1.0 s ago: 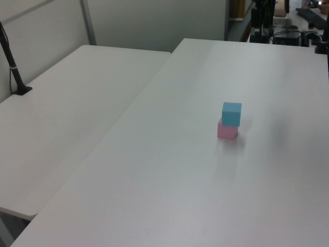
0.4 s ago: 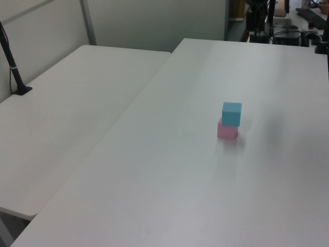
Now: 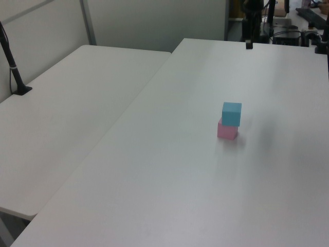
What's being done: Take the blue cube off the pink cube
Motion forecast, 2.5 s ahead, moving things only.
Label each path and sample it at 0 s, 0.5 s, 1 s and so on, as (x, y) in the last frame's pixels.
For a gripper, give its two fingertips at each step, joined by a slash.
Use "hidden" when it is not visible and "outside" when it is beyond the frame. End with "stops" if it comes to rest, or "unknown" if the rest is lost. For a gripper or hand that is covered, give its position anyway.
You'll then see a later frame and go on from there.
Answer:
blue cube: (231, 114) (231, 114) (231, 114) (229, 105) (217, 88) (207, 95)
gripper: (256, 39)/(249, 50) (235, 75)/(232, 88) (232, 103)/(230, 118) (233, 103)/(232, 112) (221, 80)/(218, 88) (210, 93)/(207, 101)

